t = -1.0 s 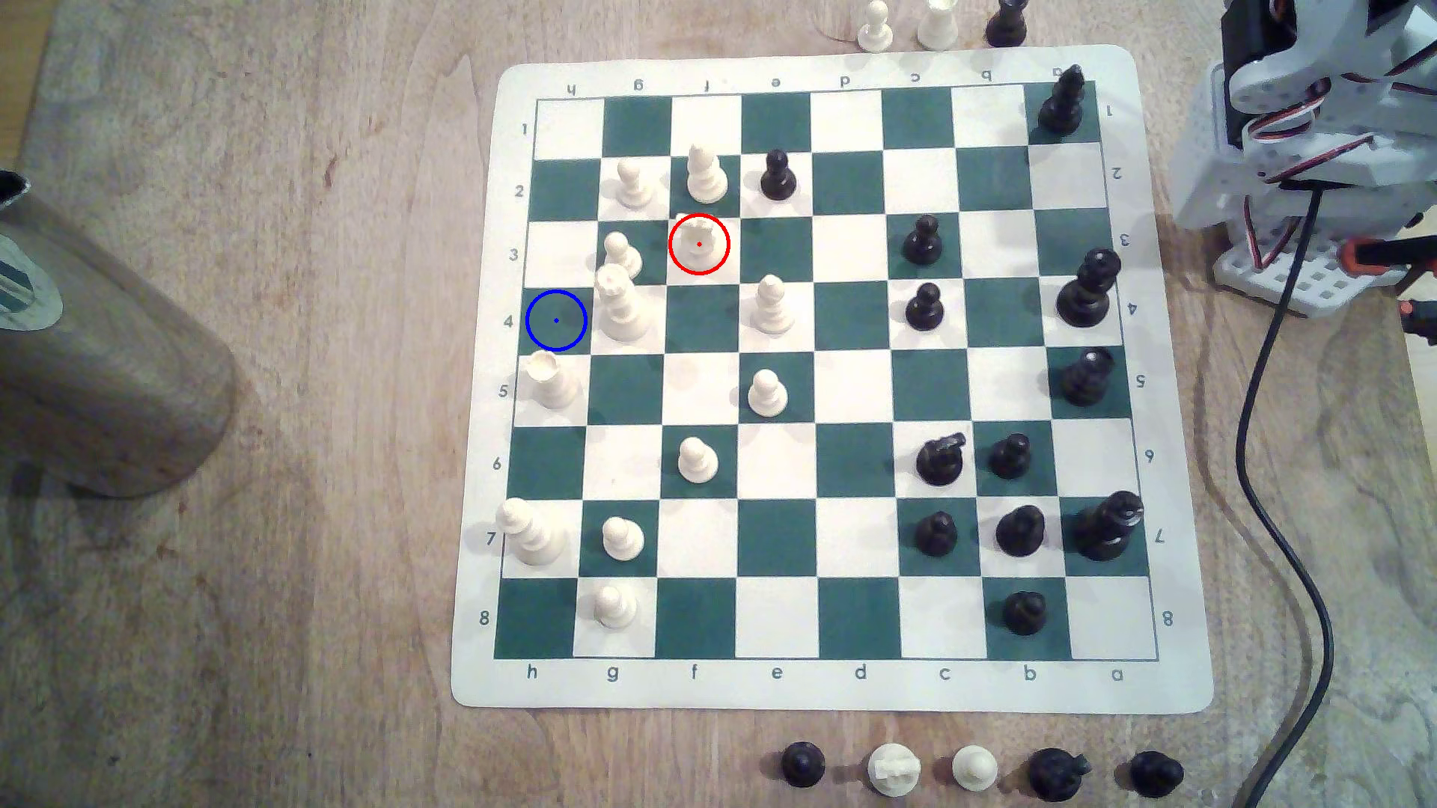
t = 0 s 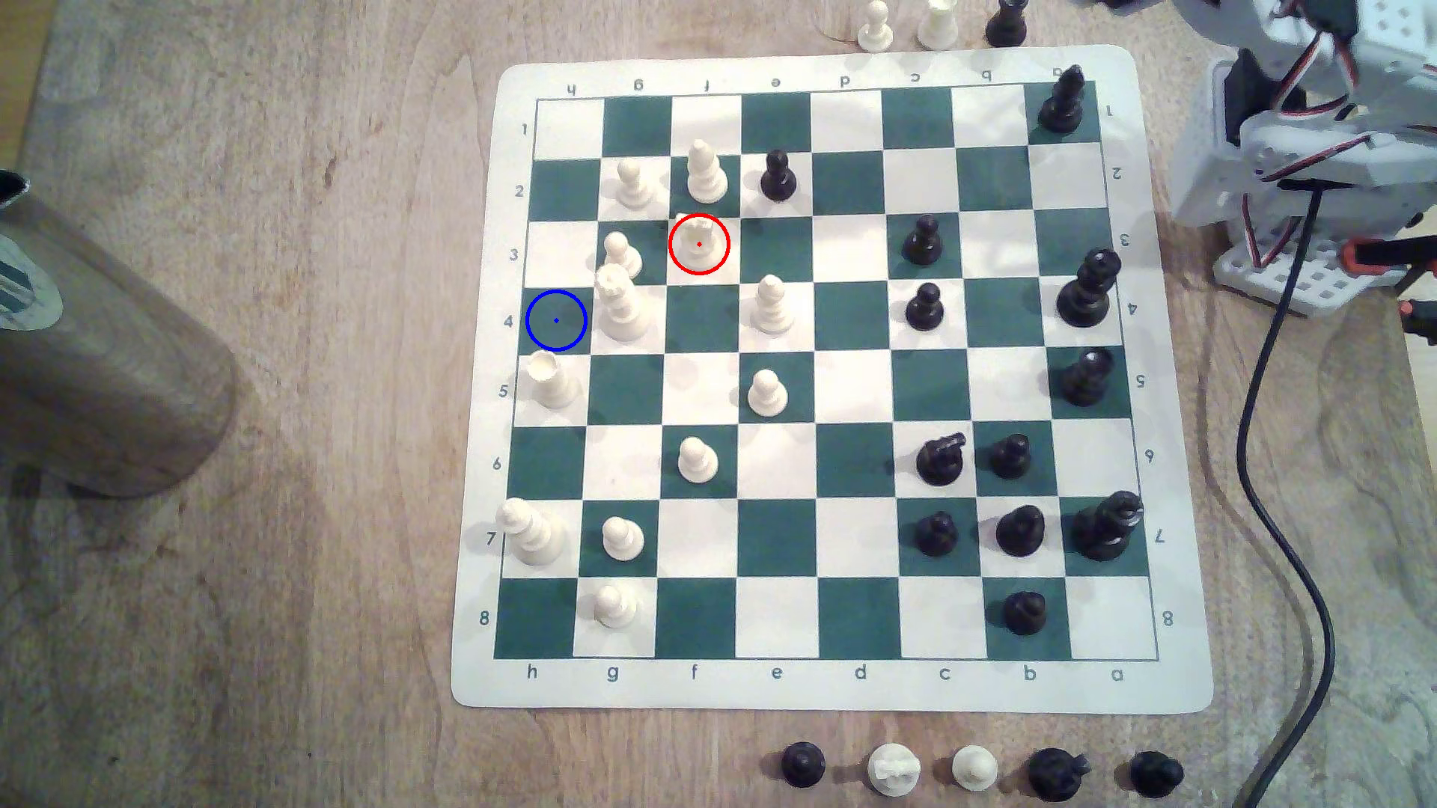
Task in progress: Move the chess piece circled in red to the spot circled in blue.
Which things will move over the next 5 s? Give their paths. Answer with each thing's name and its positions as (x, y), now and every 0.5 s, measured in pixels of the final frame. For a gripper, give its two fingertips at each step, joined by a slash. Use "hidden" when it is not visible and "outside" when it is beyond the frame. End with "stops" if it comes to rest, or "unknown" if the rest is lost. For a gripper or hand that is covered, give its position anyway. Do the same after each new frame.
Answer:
white chess pawn: (698, 242) (698, 242) (698, 242) (698, 242) (698, 242) (698, 242) (698, 242) (698, 242) (698, 241) (684, 224) (638, 221)
gripper: outside outside/(833, 80) (772, 92)/(774, 144) (682, 140)/(677, 184) (664, 176)/(660, 213) (684, 216)/(681, 248) (683, 221)/(681, 250) (684, 221)/(681, 249) (666, 219)/(664, 234) (665, 214)/(664, 220) (589, 179)/(588, 185)

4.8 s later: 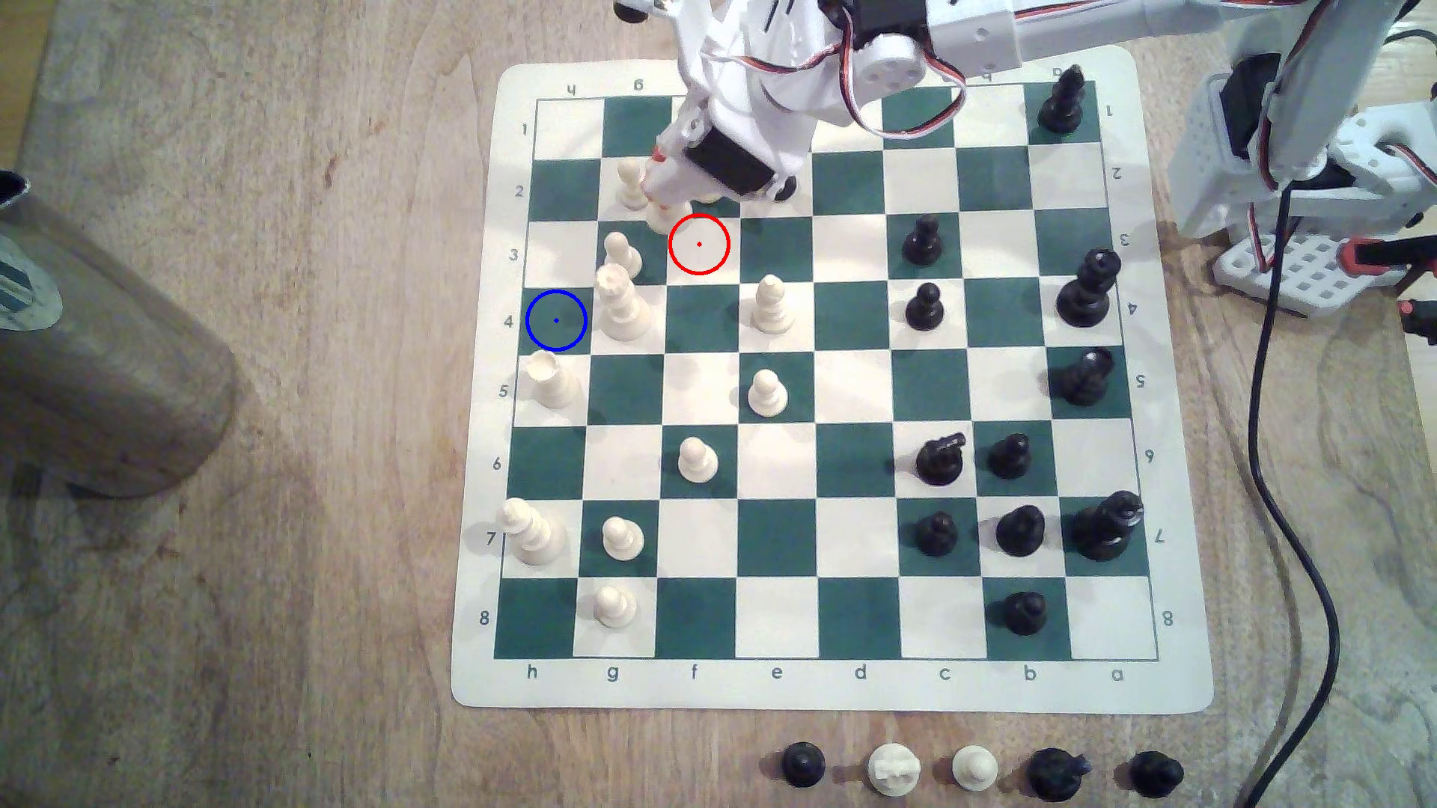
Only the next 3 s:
white chess pawn: (662, 204) (601, 247) (539, 290) (543, 298) (546, 303) stops
gripper: (635, 179)/(634, 185) (539, 215)/(538, 221) (509, 270)/(509, 276) (513, 288)/(513, 294) (515, 283)/(514, 289) (524, 292)/(523, 298) (527, 294)/(525, 324)

